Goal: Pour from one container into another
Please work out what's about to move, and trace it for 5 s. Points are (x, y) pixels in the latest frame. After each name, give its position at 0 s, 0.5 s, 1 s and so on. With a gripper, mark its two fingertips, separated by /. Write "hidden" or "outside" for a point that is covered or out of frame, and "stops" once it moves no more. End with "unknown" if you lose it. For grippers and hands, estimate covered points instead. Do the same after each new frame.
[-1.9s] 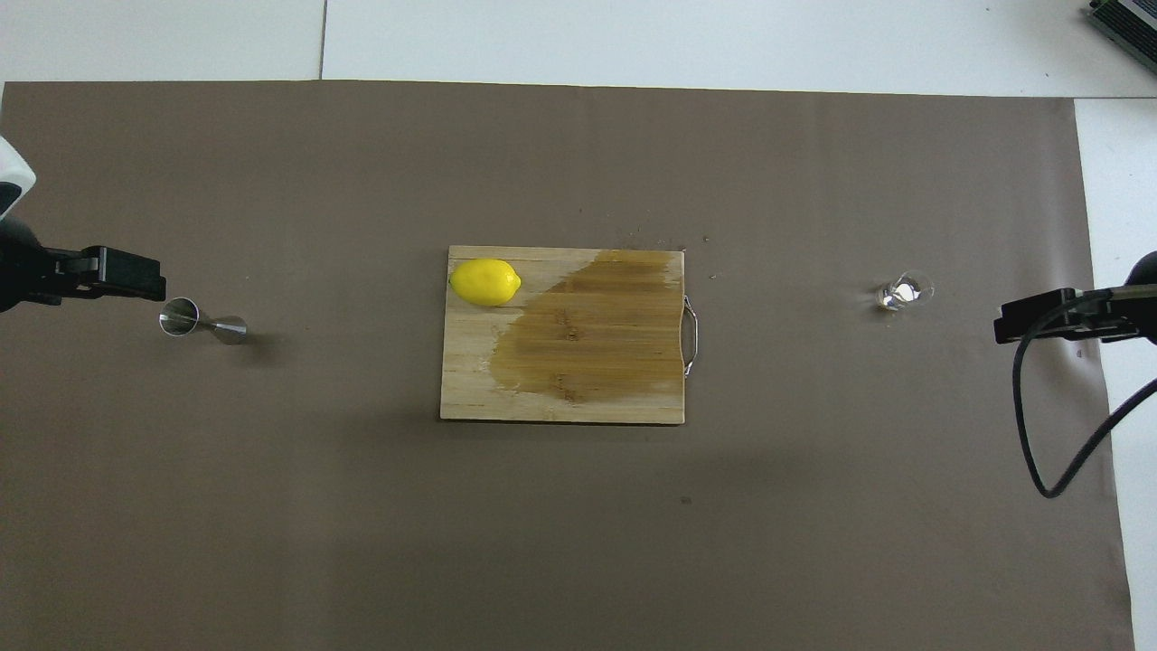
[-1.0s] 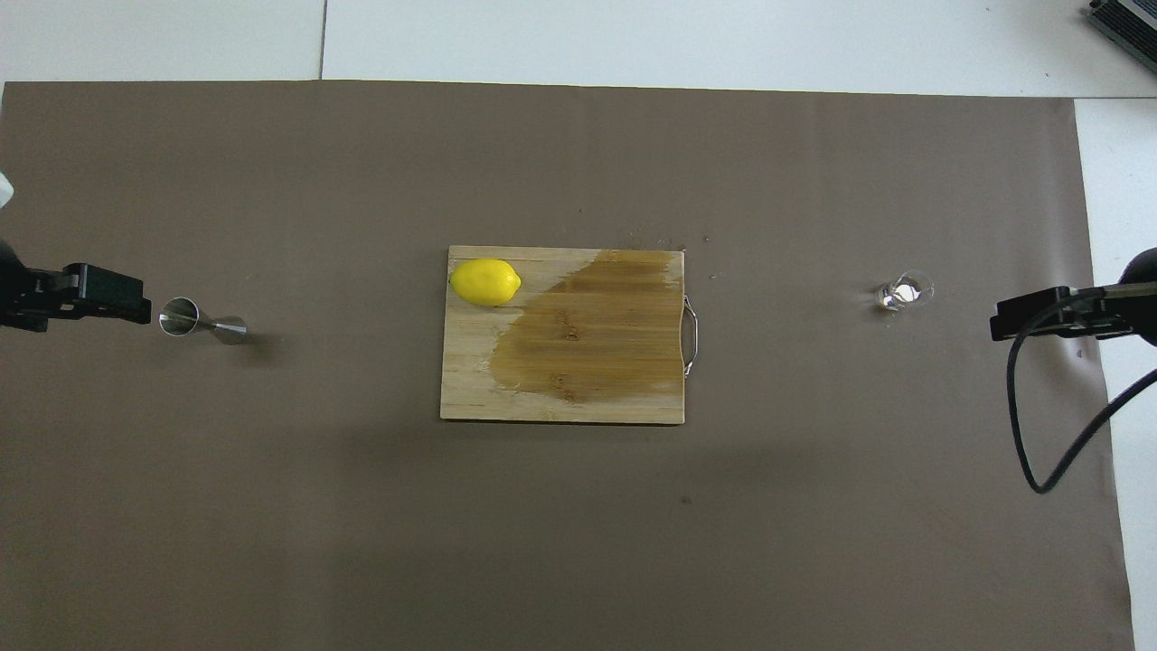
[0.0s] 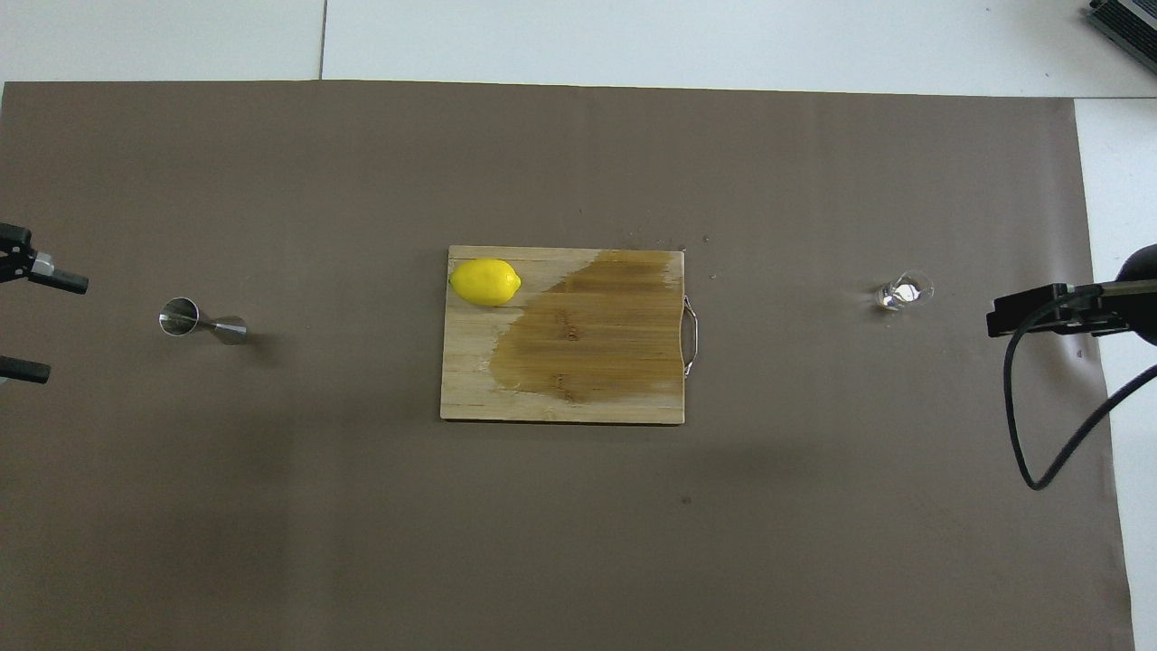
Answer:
robot's left gripper: (76, 286)/(41, 369) (109, 229)/(91, 323) (129, 237)/(115, 319) (179, 224)/(163, 300) (174, 213)/(157, 287) (183, 225)/(160, 299) (175, 227)/(153, 301) (188, 265)/(158, 335) (193, 271)/(161, 340) (181, 258)/(154, 327) (180, 256)/(155, 324)
robot's right gripper: (1091, 323)/(994, 324) (1089, 309)/(993, 309) (1125, 303)/(1026, 300) (1124, 301)/(1025, 296) (1117, 301)/(1018, 296) (1125, 298)/(1026, 291) (1123, 298)/(1023, 292) (1119, 298)/(1020, 291) (1113, 300)/(1016, 293) (1106, 303)/(1009, 297) (1103, 306)/(1007, 300)

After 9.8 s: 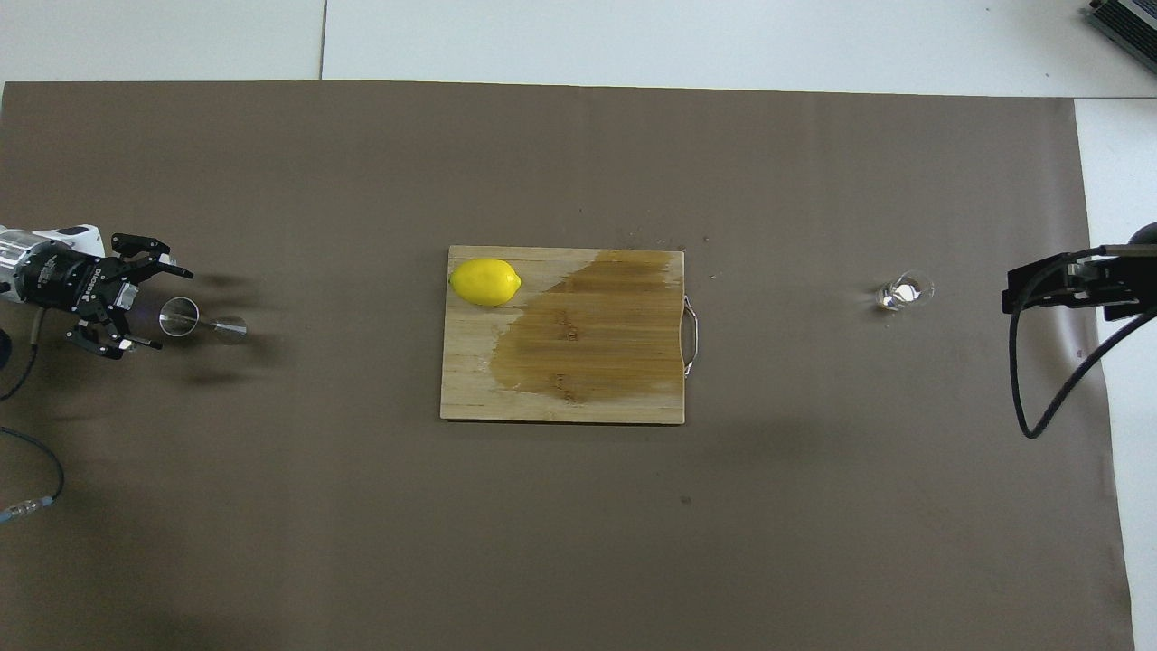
steel jigger: (201, 322) (201, 322) (201, 322) (201, 320) (202, 317) (202, 316) (214, 310) (260, 274) (362, 257) (469, 249) (546, 266)
robot's left gripper: (180, 277)/(151, 342) (192, 271)/(165, 336) (195, 271)/(168, 335) (195, 273)/(169, 334) (194, 283)/(173, 331) (194, 294)/(179, 328) (203, 290)/(187, 324) (254, 253)/(238, 289) (359, 223)/(345, 260) (478, 225)/(466, 262) (549, 245)/(540, 283)

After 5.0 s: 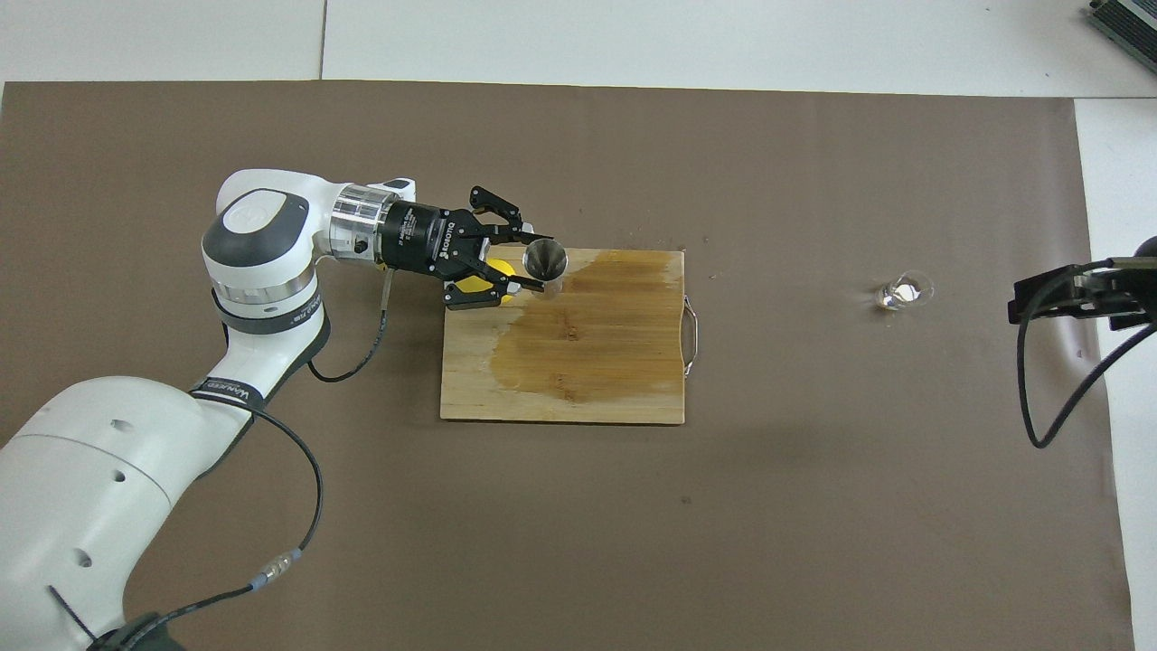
steel jigger: (546, 266) (572, 292) (567, 304) stops
robot's left gripper: (548, 245)/(539, 282) (574, 273)/(566, 310) (567, 285)/(561, 321) (566, 289)/(561, 323) (565, 288)/(560, 321) (561, 277)/(555, 328) (550, 260)/(541, 328) (485, 242)/(470, 310) (370, 240)/(342, 302) (268, 262)/(219, 287) (217, 219)/(135, 213)
robot's right gripper: (1111, 317)/(1015, 312) (1152, 302)/(1051, 295) (1143, 312)/(1045, 302) (1133, 322)/(1036, 317) (1131, 330)/(1035, 326) (1126, 319)/(1030, 315) (1119, 309)/(1026, 316) (1111, 299)/(1025, 320) (1079, 278)/(1029, 326) (1019, 296)/(998, 351) (965, 278)/(956, 337)

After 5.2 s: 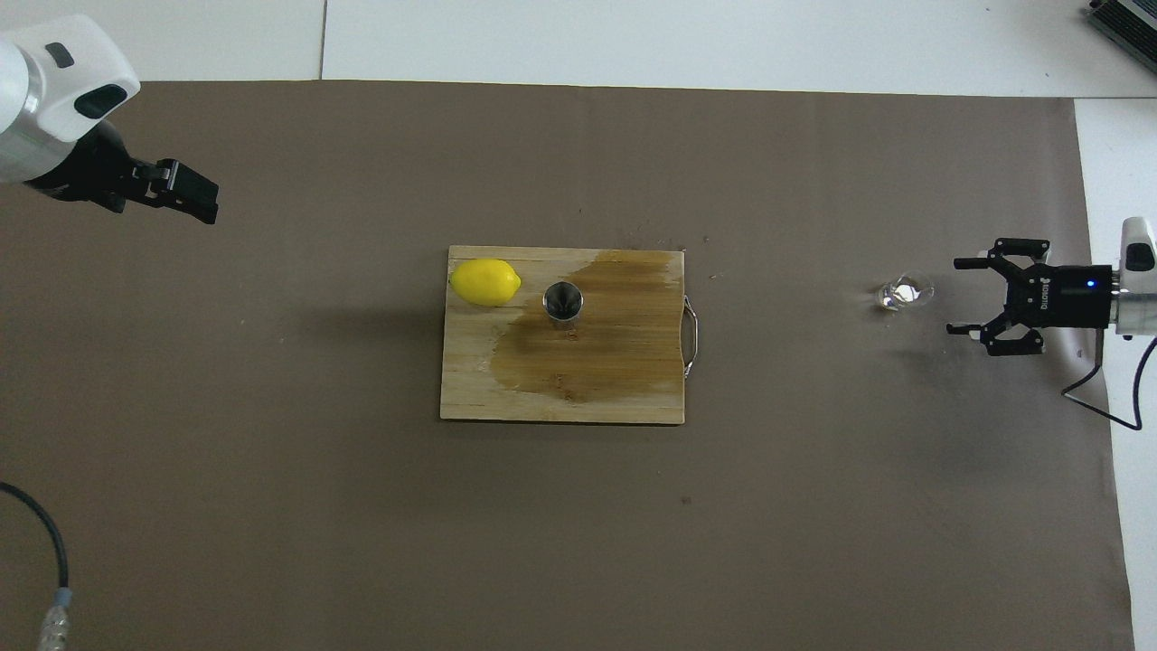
small clear shot glass: (906, 291) (906, 291) (906, 291) (906, 291) (906, 291) (906, 291) (906, 288) (904, 275) (887, 244) (790, 242) (697, 246)
robot's left gripper: (204, 212)/(117, 202) (147, 228)/(50, 218) (115, 289)/(15, 281) (127, 303)/(27, 299) (133, 284)/(33, 284) (130, 277)/(29, 277) (138, 288)/(39, 287) (136, 317)/(36, 317) stops
robot's right gripper: (953, 265)/(946, 325) (919, 261)/(918, 322) (911, 267)/(910, 326) (908, 262)/(905, 320) (904, 264)/(901, 314) (900, 265)/(898, 305) (898, 270)/(896, 300) (897, 261)/(894, 292) (877, 224)/(876, 261) (777, 224)/(778, 263) (689, 228)/(687, 265)

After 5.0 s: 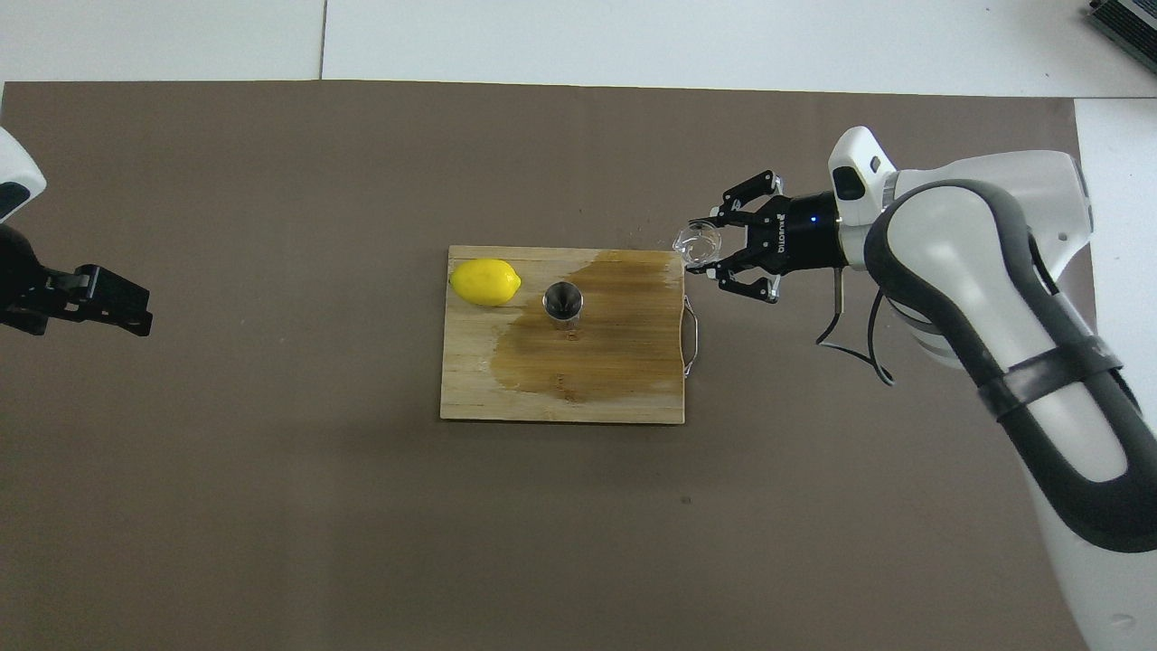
small clear shot glass: (698, 246) (637, 251) (605, 270) (593, 277) (586, 277) (576, 285) (576, 292) stops
robot's left gripper: (136, 323)/(36, 323) (136, 324)/(36, 324) (136, 324)/(36, 324) (128, 320)/(27, 321) (125, 292)/(24, 293) (122, 265)/(20, 266) (135, 259)/(33, 270) stops
robot's right gripper: (690, 228)/(688, 265) (624, 233)/(619, 270) (605, 253)/(600, 289) (596, 263)/(591, 300) (592, 261)/(587, 299) (585, 266)/(579, 303) (582, 277)/(578, 314) stops

